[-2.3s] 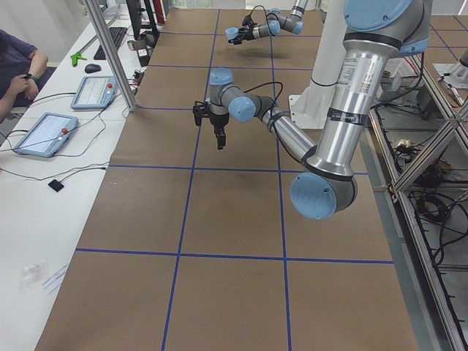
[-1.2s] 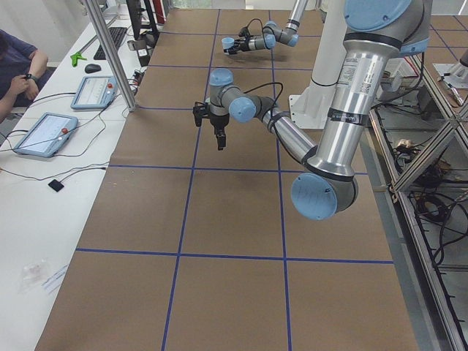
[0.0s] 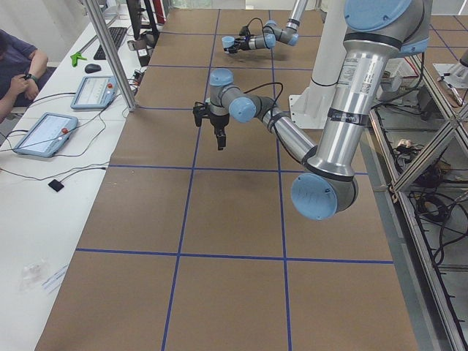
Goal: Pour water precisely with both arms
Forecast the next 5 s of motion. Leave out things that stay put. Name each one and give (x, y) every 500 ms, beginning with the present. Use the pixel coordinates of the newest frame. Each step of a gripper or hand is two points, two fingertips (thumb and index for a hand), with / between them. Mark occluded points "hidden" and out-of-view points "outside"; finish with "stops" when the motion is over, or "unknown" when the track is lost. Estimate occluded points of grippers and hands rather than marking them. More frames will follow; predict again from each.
hand on the left: (24, 75)/(30, 80) (24, 75)/(30, 80) (26, 78)/(32, 82) (33, 86)/(38, 86) (35, 91)/(41, 91) (34, 95)/(39, 95) (33, 98)/(38, 99) (32, 82)/(38, 84) (32, 61)/(39, 62) stops
hand on the right: (26, 92)/(30, 99) (26, 92)/(30, 99) (22, 81)/(25, 85) (10, 51)/(10, 47) (4, 34)/(3, 27) (5, 32)/(3, 24) (6, 29)/(4, 22) (13, 46)/(11, 45) (21, 69)/(21, 76) stops
robot's right gripper: (226, 49)/(230, 44) (226, 49)/(229, 43) (226, 50)/(230, 43) (227, 50)/(231, 42) (228, 49)/(232, 41) (231, 49)/(234, 41) (234, 48)/(237, 40) (237, 47)/(240, 39) (240, 37)/(242, 29) (239, 28)/(241, 19) (235, 15)/(236, 4)

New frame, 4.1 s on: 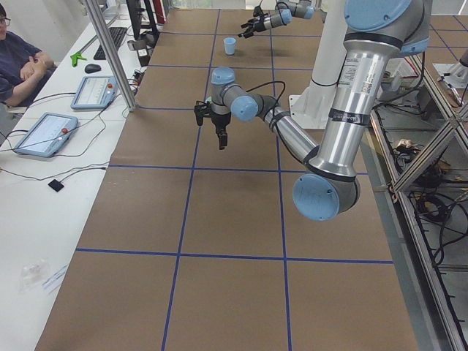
pale green bowl: (215, 105) (215, 105) (215, 105) (215, 105) (215, 105) (215, 105) (215, 105) (215, 103) (215, 98) (214, 94) (211, 106)
robot's left gripper: (222, 149)/(218, 135) (222, 149)/(219, 134) (221, 143)/(219, 128) (223, 122)/(220, 108) (216, 113)/(212, 97) (217, 115)/(214, 101) (221, 116)/(219, 102) (220, 117)/(218, 105) (220, 115)/(219, 110) (220, 106)/(220, 106) (215, 104)/(215, 103)
robot's right gripper: (240, 36)/(243, 27) (238, 27)/(241, 17) (235, 14)/(236, 3) (233, 7)/outside outside outside (230, 2)/outside stops

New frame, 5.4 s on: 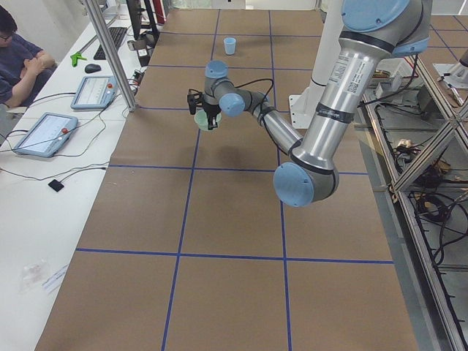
pale green bowl: (207, 119) (198, 166) (190, 207) (195, 212) (201, 216) (206, 220) (208, 220) (210, 220) stops
robot's left gripper: (210, 131)/(210, 131) (201, 176)/(201, 176) (191, 221)/(191, 220) (194, 231)/(194, 230) (202, 232)/(201, 232) (206, 234)/(206, 233) (209, 234)/(209, 233) (213, 232)/(213, 231) (216, 240)/(215, 224) (211, 234)/(212, 212) (194, 228)/(199, 207)

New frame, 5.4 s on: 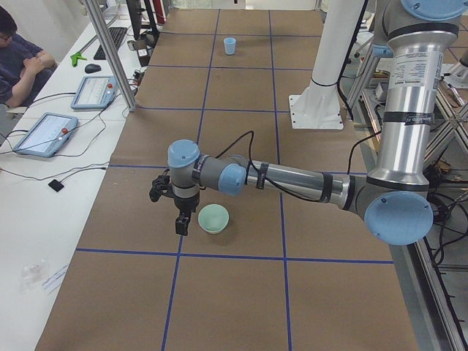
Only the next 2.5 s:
hand on the left: (29, 60)/(38, 59) (29, 60)/(38, 59) (34, 59)/(43, 58) (41, 58)/(50, 58) (64, 55)/(73, 57) (80, 53)/(89, 56)
robot's left gripper: (185, 234)/(193, 213) (193, 247)/(200, 223) (197, 252)/(203, 227) stops

